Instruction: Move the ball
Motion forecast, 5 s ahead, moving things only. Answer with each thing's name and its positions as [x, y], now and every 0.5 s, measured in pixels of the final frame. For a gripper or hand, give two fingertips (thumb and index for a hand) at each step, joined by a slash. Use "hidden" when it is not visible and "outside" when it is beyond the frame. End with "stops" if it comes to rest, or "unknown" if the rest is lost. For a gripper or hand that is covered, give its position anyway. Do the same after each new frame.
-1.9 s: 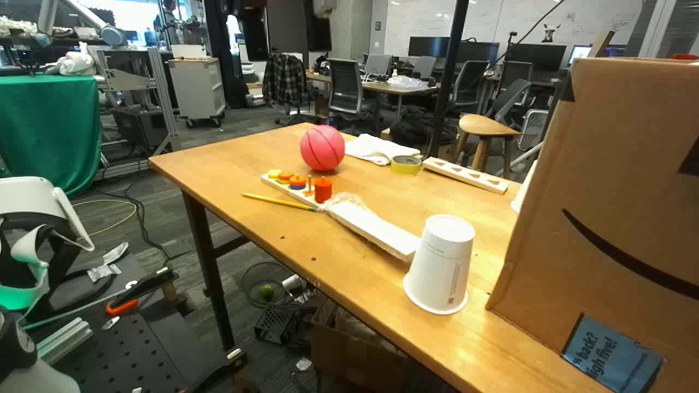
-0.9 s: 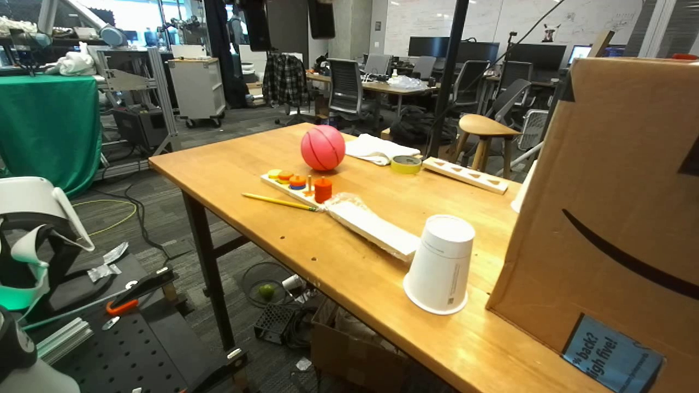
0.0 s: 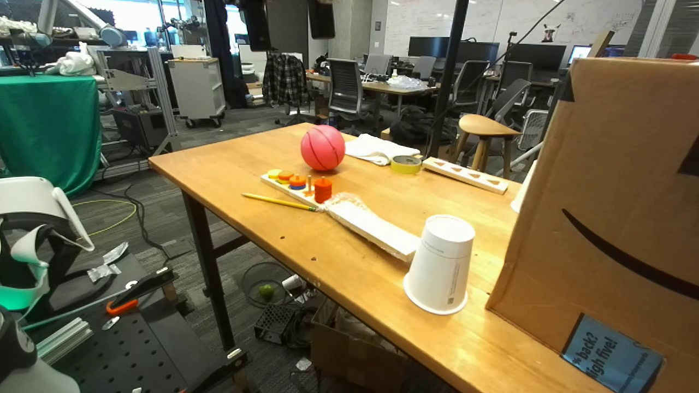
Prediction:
hand (holding controller) on the left: outside outside outside outside outside outside outside outside outside [87, 162]/[85, 172] [113, 178]/[108, 190]
gripper: [325, 37]/[266, 51] [325, 37]/[266, 51] [325, 37]/[266, 51] [325, 37]/[266, 51] [325, 37]/[266, 51] [324, 37]/[265, 52] [289, 66]/[234, 74] [263, 90]/[213, 92] [245, 96]/[201, 93] [221, 86]/[180, 82] [257, 90]/[221, 87]

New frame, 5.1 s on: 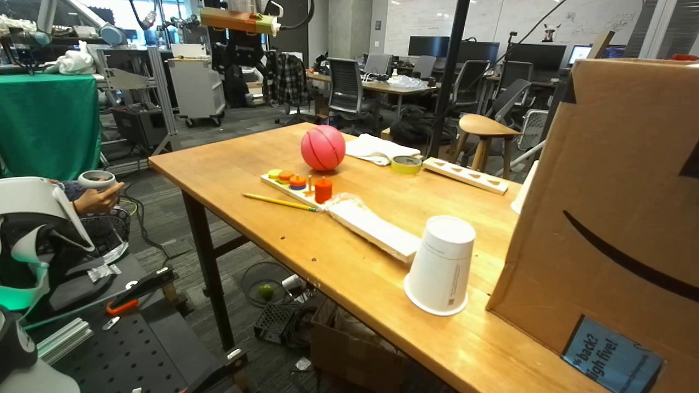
pink toy basketball: [322, 148] [322, 148] [322, 148] [322, 148] [322, 149] [329, 151] [358, 156] [393, 160] [428, 164] [452, 167] [476, 171]
hand (holding controller) on the left: [121, 183]/[116, 195] [127, 184]/[120, 192] [130, 197]/[123, 207] [119, 212]/[109, 220] [100, 226]/[88, 234] [74, 241]/[66, 249] outside outside outside outside [50, 241]/[48, 252]
hand on the right: outside [65, 183]/[80, 180] [66, 184]/[83, 181] [71, 187]/[88, 185] stops
gripper: [266, 94]/[231, 91] [275, 104]/[242, 96] [267, 93]/[238, 79] [292, 109]/[262, 98] [303, 124]/[273, 114] [311, 138]/[282, 127] [378, 132]/[346, 126] [458, 89]/[417, 88] [393, 69]/[359, 68] [345, 88]/[314, 83] [346, 108]/[317, 100]

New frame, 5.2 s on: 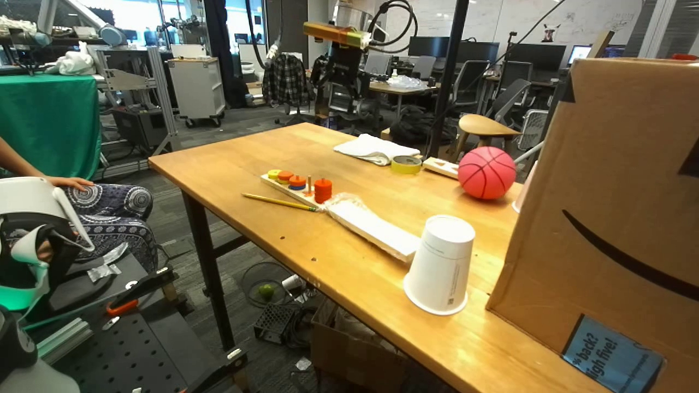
pink toy basketball: [486, 172] [461, 167] [458, 166] [466, 168] [472, 169] stops
hand (holding controller) on the left: [50, 241]/[48, 252] [85, 251]/[76, 260] outside outside outside outside outside outside outside outside outside
hand on the right: [70, 189]/[87, 190] [70, 190]/[87, 192] [71, 192]/[89, 194] stops
gripper: [350, 115]/[320, 106] [363, 131]/[333, 121] [376, 135]/[347, 124] [394, 139]/[365, 128] [409, 149]/[379, 139] [418, 153]/[387, 142] [419, 152]/[388, 141] [416, 152]/[386, 141] [407, 147]/[376, 135] [392, 117]/[359, 108] [378, 97]/[346, 90]

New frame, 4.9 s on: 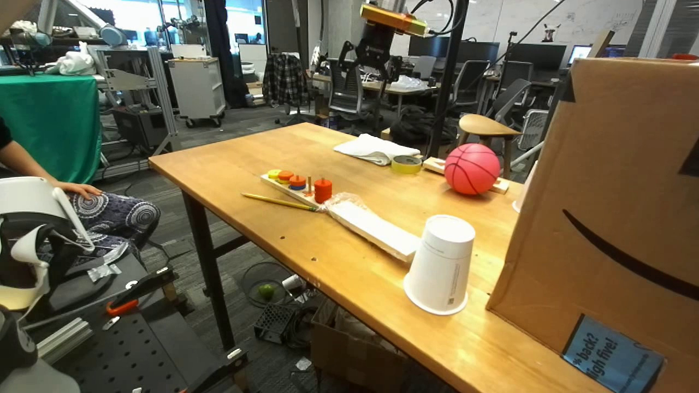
pink toy basketball: [472, 169] [472, 169] [472, 169] [472, 169] [472, 169] [471, 170] [471, 172] [471, 173] [477, 174] [490, 187] [463, 181]
gripper: [380, 98]/[347, 91] [384, 105]/[353, 100] [402, 123]/[373, 120] [419, 142]/[390, 140] [432, 150]/[403, 149] [439, 153]/[410, 153] [446, 157]/[416, 157] [444, 166]/[411, 164] [454, 174]/[417, 169] [512, 217]/[464, 207] [503, 196]/[456, 188]

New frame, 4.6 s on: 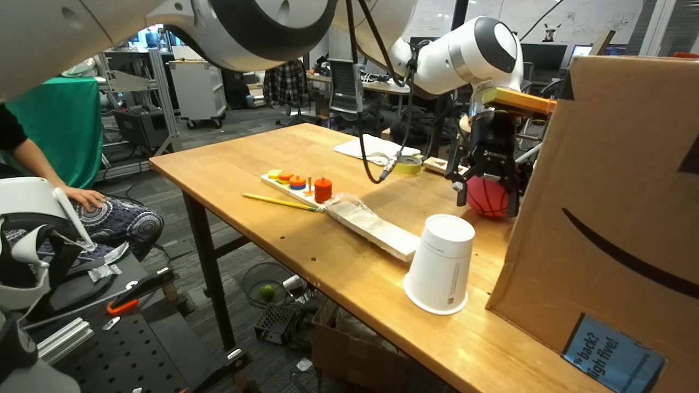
pink toy basketball: [493, 190] [455, 179] [418, 168] [384, 159] [389, 165] [406, 169] [424, 174] [443, 179] [481, 193] [489, 197] [464, 189]
gripper: [512, 218]/[464, 208] [500, 188]/[454, 181] [468, 145]/[428, 143] [410, 121]/[376, 119] [377, 117]/[346, 114] [373, 127]/[343, 123] [374, 156]/[345, 151] [396, 173]/[368, 167] [449, 182]/[415, 176] [481, 160]/[445, 159] [457, 137]/[429, 138]

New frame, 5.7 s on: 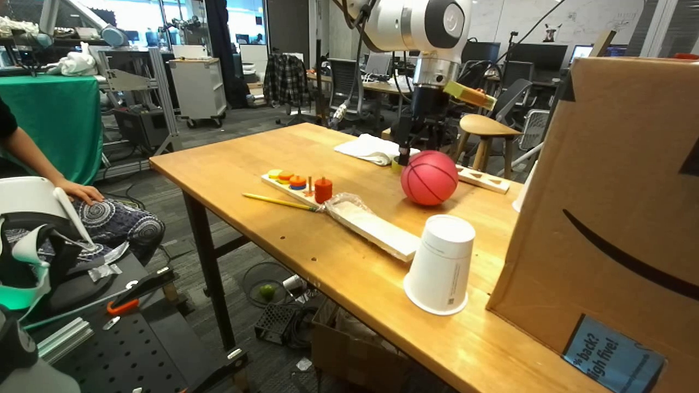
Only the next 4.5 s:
pink toy basketball: [429, 178] [461, 195] [493, 212] [461, 207] [398, 186] [361, 172] [375, 178] [427, 194] [433, 193] [435, 190]
gripper: [426, 167]/[404, 167] [439, 178]/[417, 178] [552, 162]/[531, 165] [563, 100]/[544, 107] [460, 124]/[429, 126] [375, 128]/[344, 123] [349, 122]/[319, 116] [353, 138]/[325, 136] [378, 172]/[354, 172] [414, 190]/[391, 193]

